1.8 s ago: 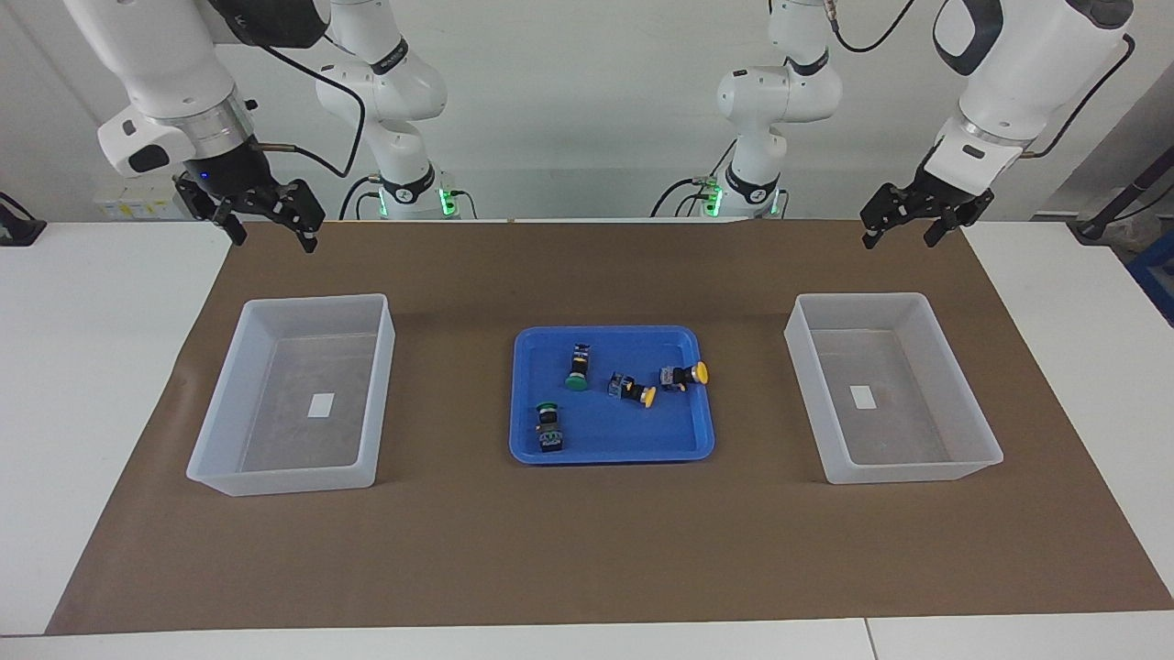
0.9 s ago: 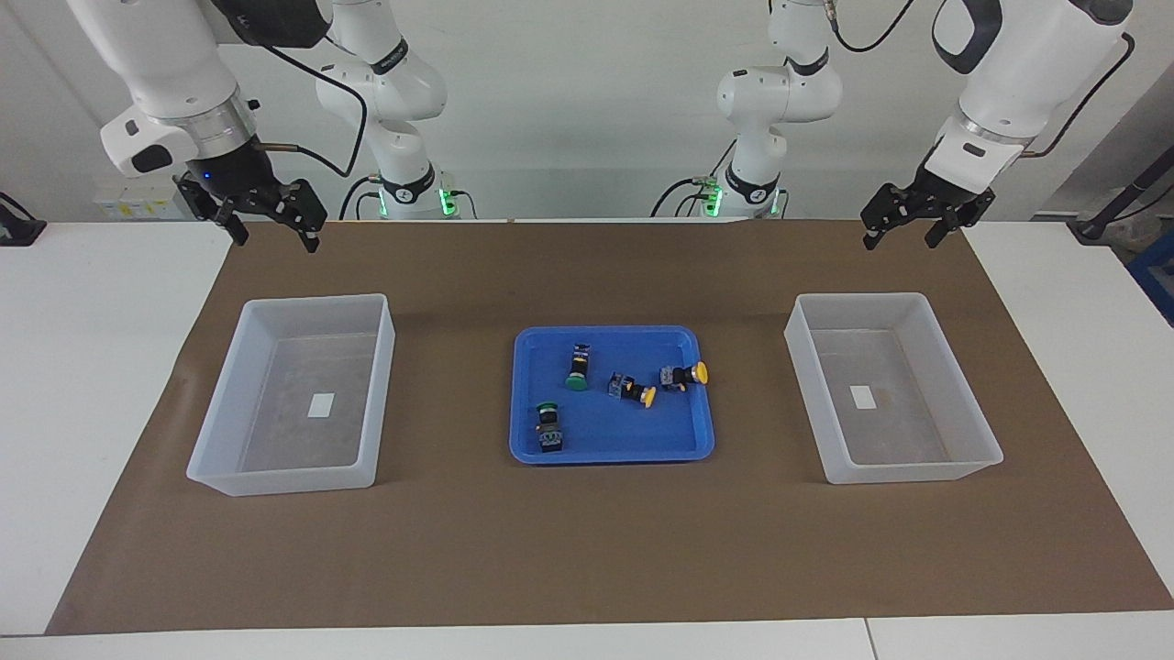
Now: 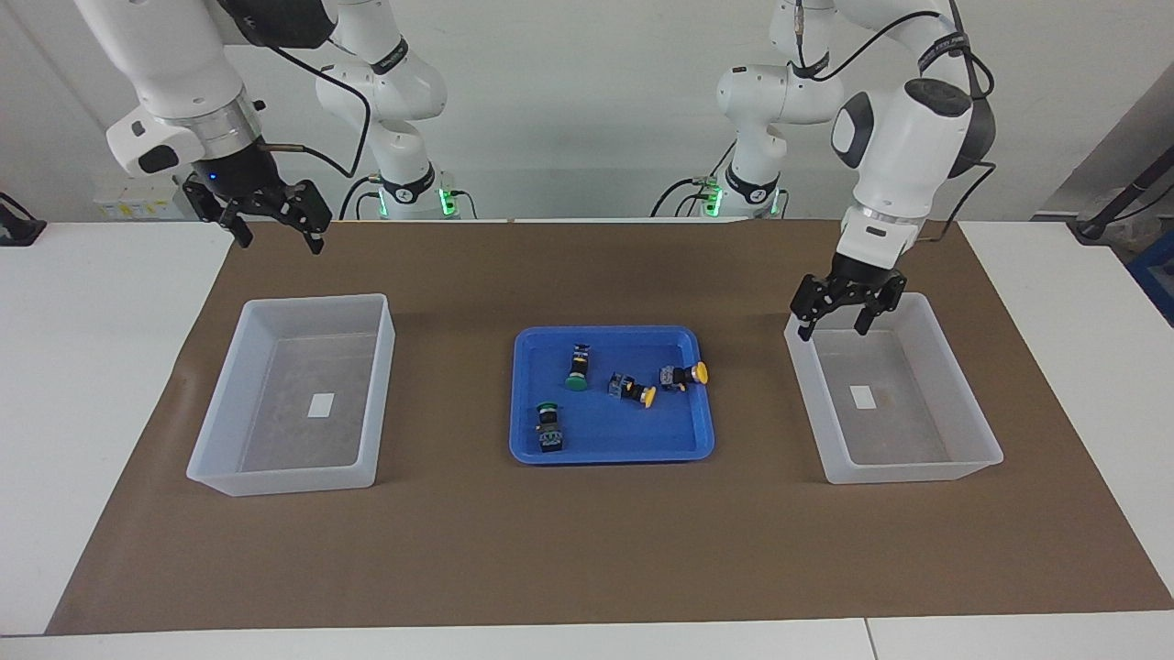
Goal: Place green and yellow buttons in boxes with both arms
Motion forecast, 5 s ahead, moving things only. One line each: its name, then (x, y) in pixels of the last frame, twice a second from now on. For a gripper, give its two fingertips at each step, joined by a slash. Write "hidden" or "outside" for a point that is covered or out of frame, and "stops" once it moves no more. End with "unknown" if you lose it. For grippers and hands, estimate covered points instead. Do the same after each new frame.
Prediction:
green push button: (548, 427) (548, 427) (548, 427) (548, 427) (548, 427) (548, 427) (551, 427) (528, 425) (429, 412) (313, 396) (281, 403)
robot's left gripper: (808, 338)/(859, 333) (766, 376)/(814, 367) (737, 379)/(775, 363) (726, 378)/(758, 358) (713, 376)/(736, 349) (687, 373)/(708, 345) (677, 388)/(696, 359) (677, 392)/(694, 364) (678, 393)/(688, 377) (680, 396)/(687, 384) (697, 396)/(704, 383)
robot's right gripper: (249, 243)/(315, 249) (295, 272)/(362, 274) (387, 318)/(451, 320) (460, 366)/(520, 365) (499, 414)/(555, 409) (527, 435)/(577, 429) (532, 439)/(567, 435) (536, 437)/(559, 436) (412, 413)/(437, 415) (301, 400)/(327, 400) (269, 409)/(293, 406)

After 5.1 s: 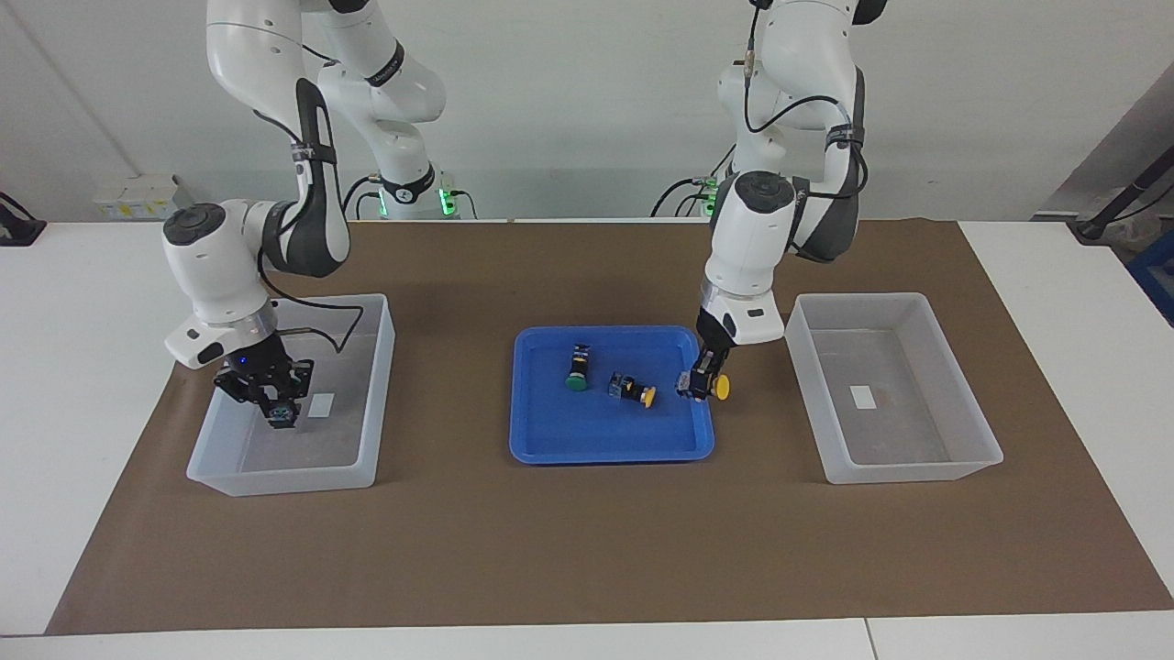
green push button: (578, 367) (578, 367) (578, 367) (578, 367) (578, 367) (578, 367) (576, 367) (529, 357) (426, 352) (325, 354) (325, 373)
yellow push button: (704, 385) (766, 375) (837, 374) (893, 374) (903, 381) (879, 388) (871, 389) (866, 404) (862, 414) stops
robot's left gripper: (703, 397)/(711, 383) (766, 386)/(776, 371) (831, 382)/(846, 371) (899, 379)/(917, 372) (899, 389)/(918, 384) (867, 395)/(886, 391) (864, 395)/(883, 391) (866, 395)/(886, 391) (872, 389)/(895, 384) (870, 382)/(892, 377) (826, 384)/(845, 377)
robot's right gripper: (271, 414)/(295, 412) (272, 423)/(306, 420) (257, 398)/(317, 394) (386, 367)/(444, 367) (515, 350)/(568, 351) (546, 362)/(596, 363) (562, 370)/(590, 370) (533, 361)/(551, 363) (418, 346)/(438, 348) (320, 355)/(340, 355) (320, 373)/(338, 372)

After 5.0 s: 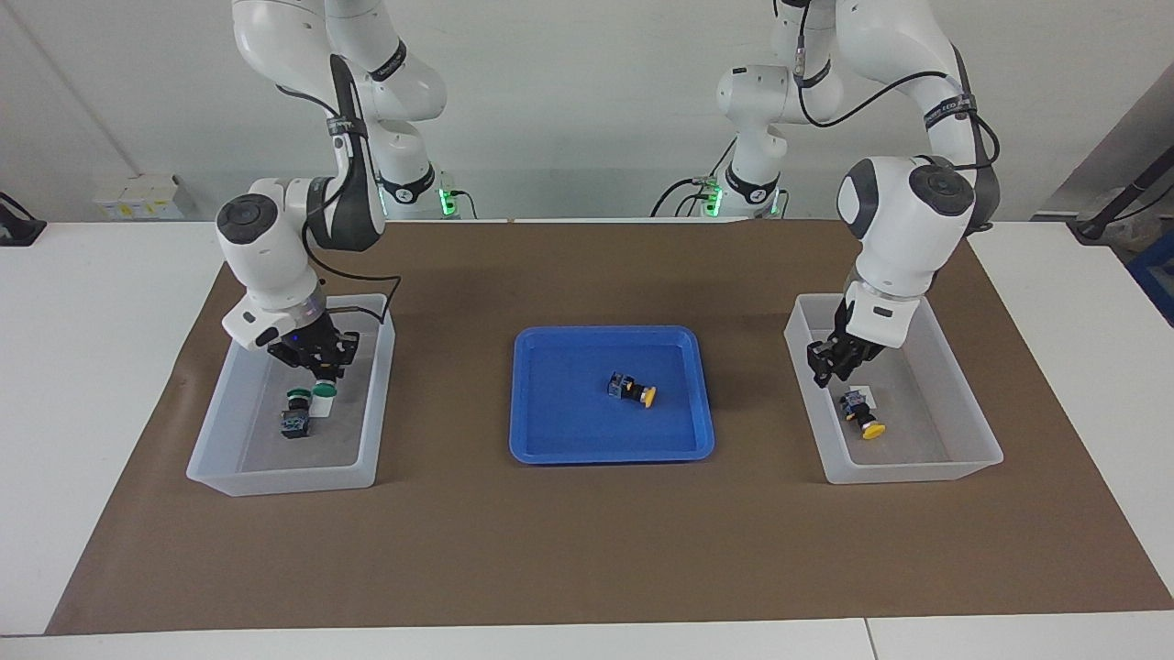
yellow push button: (631, 391) (631, 391) (631, 391) (631, 391) (630, 389) (627, 388) (629, 387) (653, 392) (724, 399) (806, 401) (892, 395)
robot's left gripper: (823, 384)/(843, 377) (784, 385)/(802, 377) (729, 389)/(743, 379) (662, 383)/(675, 371) (621, 395)/(634, 382) (617, 396)/(629, 383) (615, 395)/(625, 386) (636, 406)/(645, 395) (711, 413)/(721, 401) (794, 407)/(806, 397) (889, 393)/(905, 386)
robot's right gripper: (321, 375)/(339, 374) (327, 382)/(348, 381) (305, 381)/(358, 379) (280, 352)/(339, 353) (255, 293)/(321, 297) (251, 254)/(318, 258) stops

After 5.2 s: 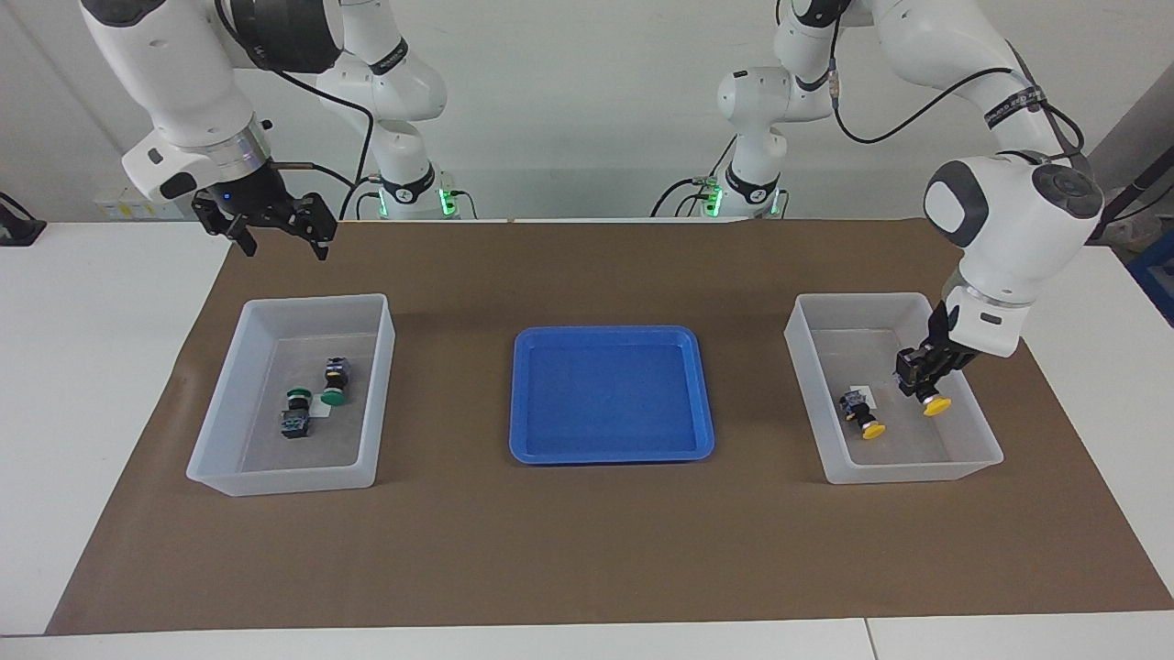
yellow push button: (925, 392) (920, 396) (906, 400) (903, 407) stops
robot's left gripper: (912, 390)/(928, 385) (914, 397)/(931, 395) (896, 400)/(913, 398) (900, 396)/(924, 393) (911, 378)/(941, 375) (933, 331)/(962, 329) (923, 296)/(953, 294) (925, 246)/(957, 245) (886, 225)/(922, 224) (881, 205)/(931, 204) (883, 223)/(943, 222)

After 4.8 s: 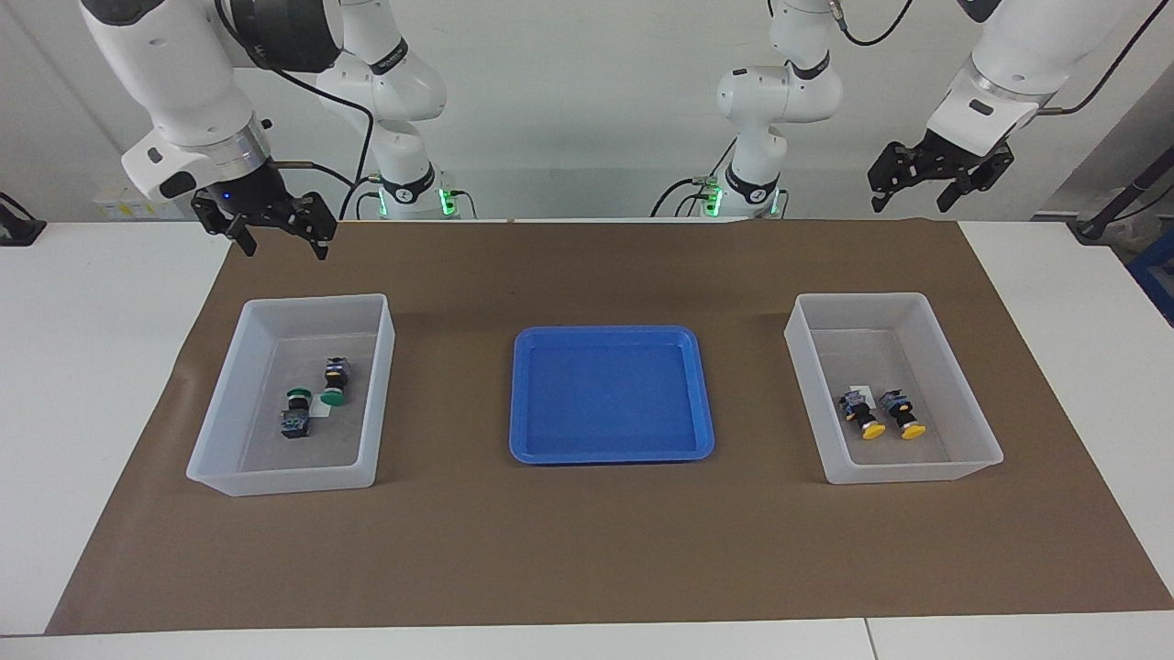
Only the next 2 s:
robot's left gripper: (882, 207)/(943, 206) (885, 237)/(946, 234) (906, 234)/(967, 230) (897, 238)/(958, 236) (894, 249)/(957, 248)

